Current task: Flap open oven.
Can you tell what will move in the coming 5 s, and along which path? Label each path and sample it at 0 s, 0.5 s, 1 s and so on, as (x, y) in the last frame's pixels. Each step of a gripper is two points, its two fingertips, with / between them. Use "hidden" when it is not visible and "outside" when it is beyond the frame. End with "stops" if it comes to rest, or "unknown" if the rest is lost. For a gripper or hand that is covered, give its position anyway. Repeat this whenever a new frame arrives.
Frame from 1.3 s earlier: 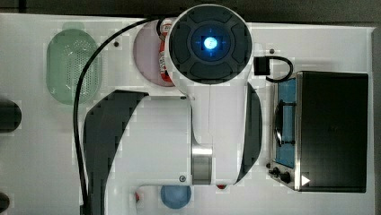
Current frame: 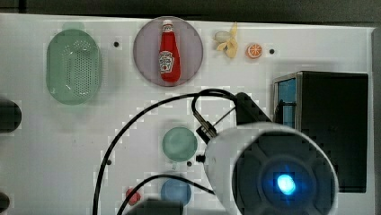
blue oven door with black handle: (285, 123) (285, 123) (285, 123) (285, 123) (285, 123) (285, 123) (285, 123) (283, 123) (271, 122) (259, 121) (255, 121)
gripper: (226, 158)/(217, 147) (239, 146)/(228, 138) (270, 138)/(258, 133) (289, 133)/(277, 130) (298, 134)/(287, 131) (297, 131)/(287, 129) (296, 131)/(286, 129) (292, 128)/(281, 127) (273, 123)/(263, 123) (244, 121)/(236, 122) (232, 122)/(226, 123)

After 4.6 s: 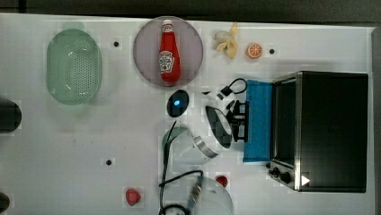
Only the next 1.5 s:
gripper: (242, 122)/(234, 122) (232, 123)/(225, 124) (231, 123)/(224, 123) (223, 111)/(216, 108)

